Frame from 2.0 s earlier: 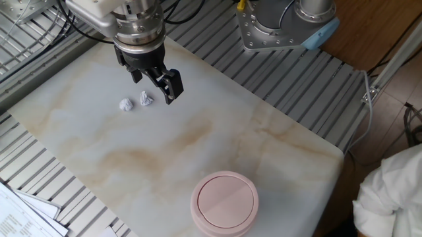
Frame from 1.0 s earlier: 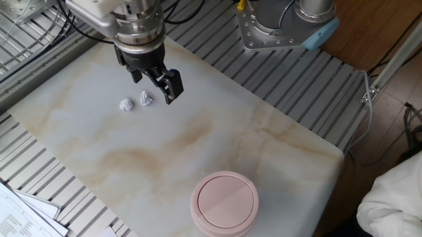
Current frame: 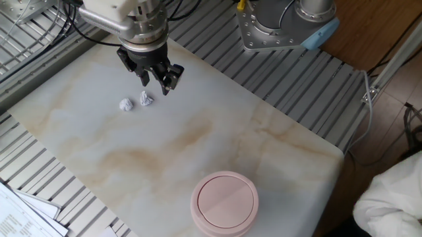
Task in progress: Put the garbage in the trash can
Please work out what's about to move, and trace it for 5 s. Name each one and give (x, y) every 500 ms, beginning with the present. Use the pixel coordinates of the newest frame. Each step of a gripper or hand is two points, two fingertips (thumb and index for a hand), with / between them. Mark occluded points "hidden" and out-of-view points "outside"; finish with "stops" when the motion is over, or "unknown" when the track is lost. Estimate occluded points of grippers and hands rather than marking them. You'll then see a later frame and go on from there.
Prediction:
crumpled white paper ball: (146, 99) (146, 99) (146, 99) (146, 99) (146, 99) (146, 99) (146, 98) (150, 104) (167, 129) (172, 135) (179, 149)
human hand: outside outside (353, 236)/(340, 235) (305, 224)/(303, 218) (305, 224)/(303, 219) (288, 205)/(282, 199) (188, 146)/(179, 132) (156, 127)/(145, 113) (179, 145)/(164, 139) (186, 150)/(170, 145) (196, 161)/(178, 158)
gripper: (166, 91)/(147, 82) (162, 82)/(144, 74) (153, 85)/(135, 78) (149, 90)/(130, 84) (146, 96)/(126, 90) (143, 93)/(126, 88) (149, 90)/(132, 84) (152, 90)/(136, 84) (155, 97)/(138, 92) (158, 106)/(142, 101) (168, 118)/(153, 113)

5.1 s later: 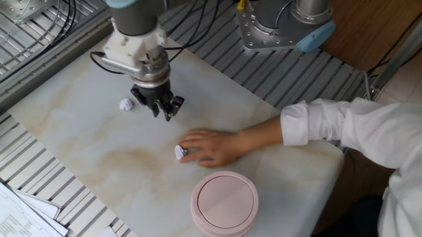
crumpled white paper ball: (181, 152) (181, 152) (196, 148) (215, 143) (232, 145) (244, 149) (243, 148) (243, 148) (243, 147) (233, 145) (220, 139)
human hand: (198, 164)/(179, 161) (198, 164)/(179, 161) (214, 160)/(196, 158) (233, 156)/(217, 153) (250, 157)/(235, 155) (266, 160)/(251, 158) (279, 168)/(267, 164) (312, 192)/(302, 191) (371, 236)/(361, 236) stops
gripper: (167, 119)/(159, 116) (172, 118)/(165, 116) (180, 131)/(171, 129) (189, 138)/(176, 134) (211, 143)/(198, 139) (227, 142)/(214, 136) (231, 144)/(216, 139) (247, 147)/(233, 142) (245, 147)/(243, 146) (235, 142)/(234, 142) (221, 136)/(220, 136)

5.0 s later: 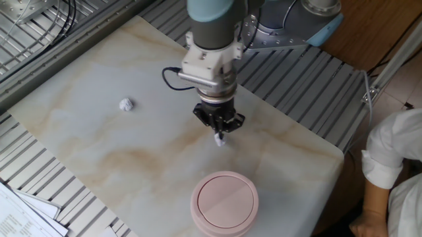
crumpled white paper ball: (220, 139) (211, 140) (210, 137) (206, 144) (199, 153) (196, 157) (196, 155) (200, 153) (210, 167) hidden hidden
gripper: (221, 136)/(221, 136) (213, 137)/(213, 137) (211, 132)/(210, 132) (208, 140)/(208, 140) (202, 147)/(202, 147) (197, 154)/(196, 154) (197, 153)/(196, 152) (202, 147)/(201, 146) (212, 160)/(211, 160) (218, 182)/(218, 182) (227, 191)/(194, 181)

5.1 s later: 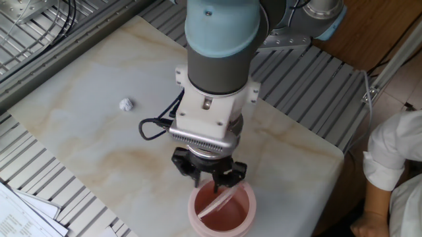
gripper: (227, 190)/(193, 181) (223, 183)/(189, 176) (201, 165)/(200, 165) (206, 162)/(206, 161) (188, 156)/(187, 156) (175, 146)/(175, 146) (166, 134)/(165, 134) (149, 116)/(129, 111) (140, 112)/(109, 106) (132, 117)/(107, 113) (132, 112)/(108, 109)

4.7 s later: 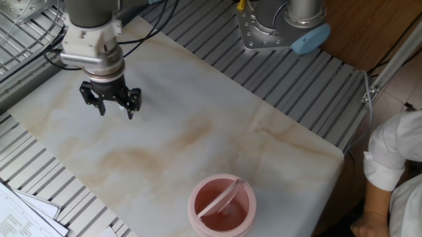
crumpled white paper ball: (126, 105) (126, 105) (126, 105) (127, 105) (125, 103) (128, 109) (139, 120) (150, 132) (169, 145) (189, 157) (206, 182)
gripper: (130, 118)/(106, 115) (133, 109)/(110, 106) (136, 106)/(116, 104) (131, 107)/(124, 106) (126, 106)/(126, 106) (130, 110)/(129, 110) (130, 112)/(130, 112) (151, 131)/(150, 131) (168, 143)/(168, 143) (191, 157)/(190, 157) (212, 184)/(212, 183)

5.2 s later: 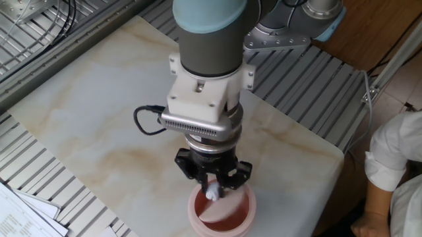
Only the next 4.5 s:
gripper: (231, 193)/(200, 185) (233, 192)/(197, 186) (237, 198)/(201, 193) (238, 213)/(202, 207) (238, 218)/(203, 212) (242, 217)/(206, 211) (242, 222)/(203, 216) (238, 222)/(200, 216) (236, 213)/(198, 207) (196, 172)/(195, 172)

